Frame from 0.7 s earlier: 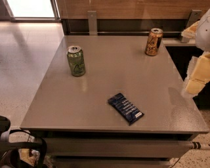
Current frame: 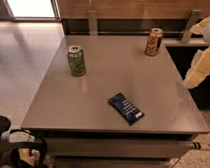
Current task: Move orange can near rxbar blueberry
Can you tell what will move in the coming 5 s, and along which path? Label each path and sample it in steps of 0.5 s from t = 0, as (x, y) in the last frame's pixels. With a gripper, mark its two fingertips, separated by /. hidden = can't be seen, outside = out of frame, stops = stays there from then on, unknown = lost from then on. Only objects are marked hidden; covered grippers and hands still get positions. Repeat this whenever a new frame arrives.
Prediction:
robot gripper: (187, 85)/(191, 30) (183, 70)/(196, 25) (179, 54)/(201, 21) (176, 44)/(205, 18) (172, 44)/(200, 19) (164, 44)/(189, 23) (157, 45)/(179, 28) (150, 46)/(172, 30) (146, 45)/(164, 31) (143, 42)/(157, 32) (144, 39)/(150, 34)

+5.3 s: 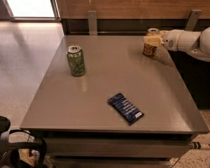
orange soda can: (151, 42) (150, 42) (154, 41) (161, 41) (168, 41) (167, 54) (165, 67) (163, 78) (159, 86) (157, 89) (156, 89)
robot gripper: (144, 39)/(150, 34) (143, 39)/(148, 34) (147, 39)/(152, 33) (154, 39)/(159, 32) (160, 38)/(165, 31) (158, 53)/(164, 43) (157, 67)/(162, 56) (154, 79)/(160, 66) (151, 86)/(157, 73) (148, 89)/(154, 76) (148, 89)/(153, 76)

